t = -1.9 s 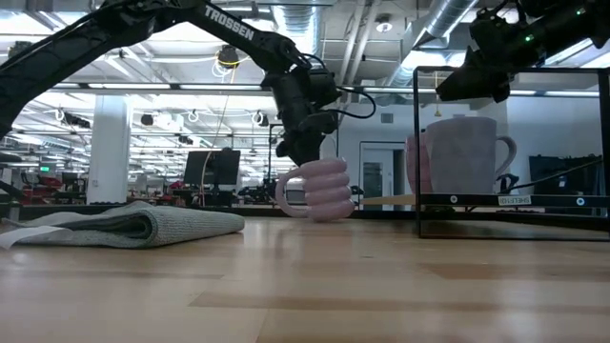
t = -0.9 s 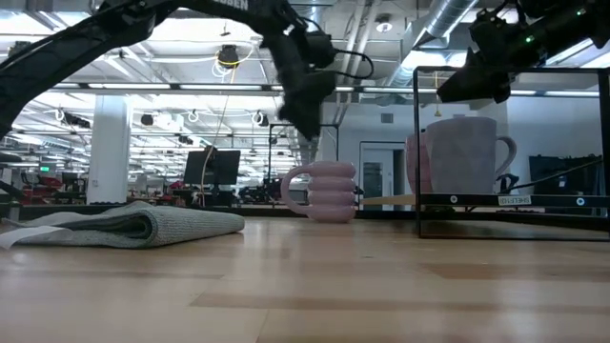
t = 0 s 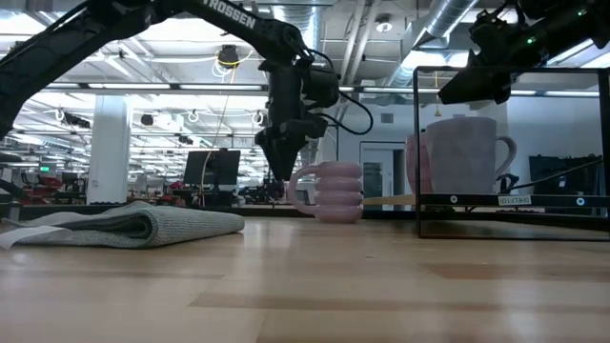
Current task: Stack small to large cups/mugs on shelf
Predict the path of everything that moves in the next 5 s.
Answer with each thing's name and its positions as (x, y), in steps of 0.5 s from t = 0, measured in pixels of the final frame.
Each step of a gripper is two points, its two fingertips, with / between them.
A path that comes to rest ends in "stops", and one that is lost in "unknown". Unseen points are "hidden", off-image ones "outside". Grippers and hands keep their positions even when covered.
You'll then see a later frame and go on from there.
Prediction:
pink ribbed mug: (329, 191) (330, 191) (334, 191) (340, 191) (345, 191) stops
robot's left gripper: (275, 179)/(281, 180) (273, 176)/(278, 179) (284, 180)/(291, 179) (306, 178)/(315, 174) (329, 174)/(338, 169) (335, 172)/(343, 167) (332, 211)/(338, 211) (355, 198)/(363, 199) (359, 188)/(368, 191) (340, 191)/(347, 192) (348, 95)/(354, 89)

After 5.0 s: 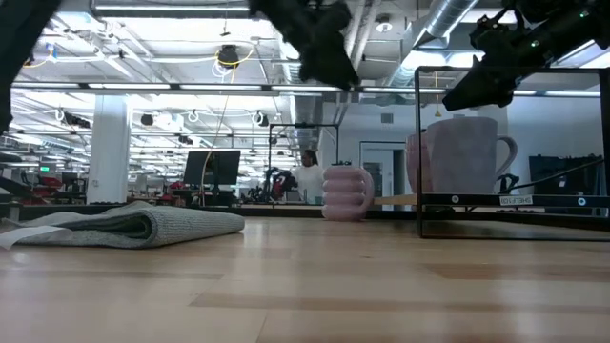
robot's left gripper: (348, 95)/(354, 89) (290, 70)/(295, 64) (256, 88)/(260, 83) (225, 101)/(227, 96) (220, 107)/(221, 105) (215, 126)/(215, 124) (214, 128)/(213, 129) (213, 131)/(210, 136) (212, 133)/(209, 139) stops
robot's right gripper: (443, 103)/(446, 109) (425, 54)/(427, 63) (426, 4)/(428, 17) outside/(423, 18) (385, 4)/(393, 29) (348, 36)/(365, 53) (337, 104)/(363, 114) (339, 129)/(369, 136) (345, 162)/(369, 164) (345, 176)/(370, 176) (350, 176)/(367, 177)

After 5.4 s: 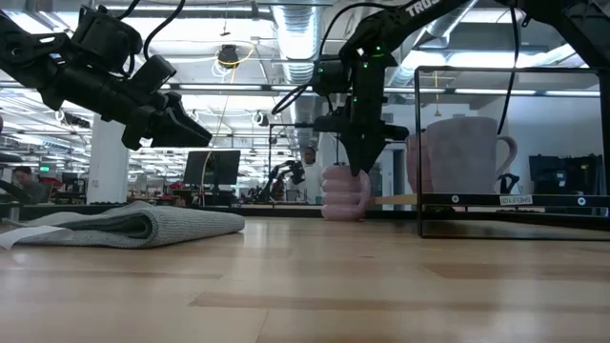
pink ribbed mug: (345, 192) (350, 184) (355, 176) (362, 169) (376, 169) (385, 169) (388, 169) (390, 169) (391, 169) stops
robot's right gripper: (353, 176)/(363, 177) (354, 176)/(357, 176) (346, 155)/(349, 155) (372, 143)/(375, 142) (389, 143)/(391, 142) (398, 146)/(400, 145) (402, 146)/(405, 144) (404, 146)/(409, 144) (404, 146)/(409, 144) (402, 147)/(410, 144) (397, 147)/(405, 145)

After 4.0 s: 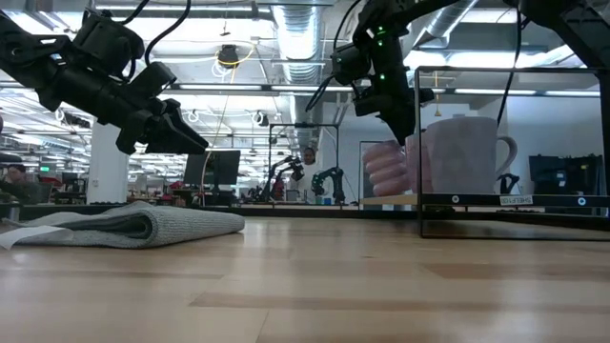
robot's right gripper: (404, 146)/(409, 144) (402, 147)/(410, 144) (397, 147)/(405, 145) (404, 157)/(411, 156) (419, 159)/(424, 156) (424, 159)/(429, 156) (427, 158)/(432, 154) (423, 154)/(428, 150) (414, 122)/(416, 120) (410, 129)/(409, 127) (413, 136)/(411, 136)

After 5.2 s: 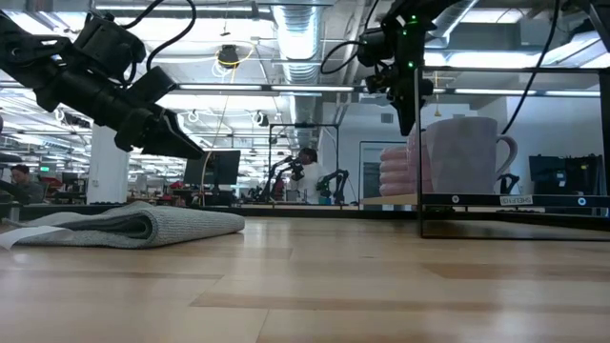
robot's right gripper: (406, 137)/(404, 136) (404, 136)/(402, 136) (404, 146)/(403, 145) (403, 150)/(402, 149) (410, 150)/(409, 150) (415, 149)/(414, 149) (416, 149)/(416, 149) (414, 136)/(414, 136) (405, 136)/(405, 136) (414, 150)/(414, 150) (414, 150)/(414, 150)

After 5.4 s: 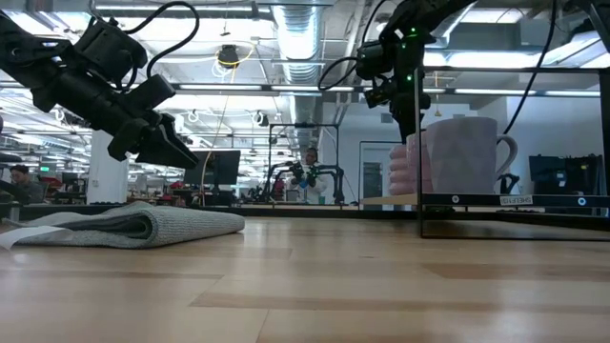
robot's left gripper: (197, 162)/(193, 167) (197, 162)/(193, 167) (197, 162)/(193, 167) (197, 162)/(193, 167) (195, 164)/(191, 169) (195, 164)/(192, 169) (196, 164)/(192, 168) (195, 164)/(192, 169) (195, 164)/(192, 169) (195, 164)/(192, 169) (204, 148)/(203, 153)
robot's right gripper: (406, 150)/(406, 150) (409, 149)/(409, 149) (416, 150)/(416, 150) (420, 149)/(420, 149) (417, 143)/(417, 143) (424, 128)/(424, 128) (419, 151)/(419, 151) (421, 159)/(421, 159) (432, 158)/(432, 158) (436, 157)/(436, 157) (417, 94)/(417, 94)

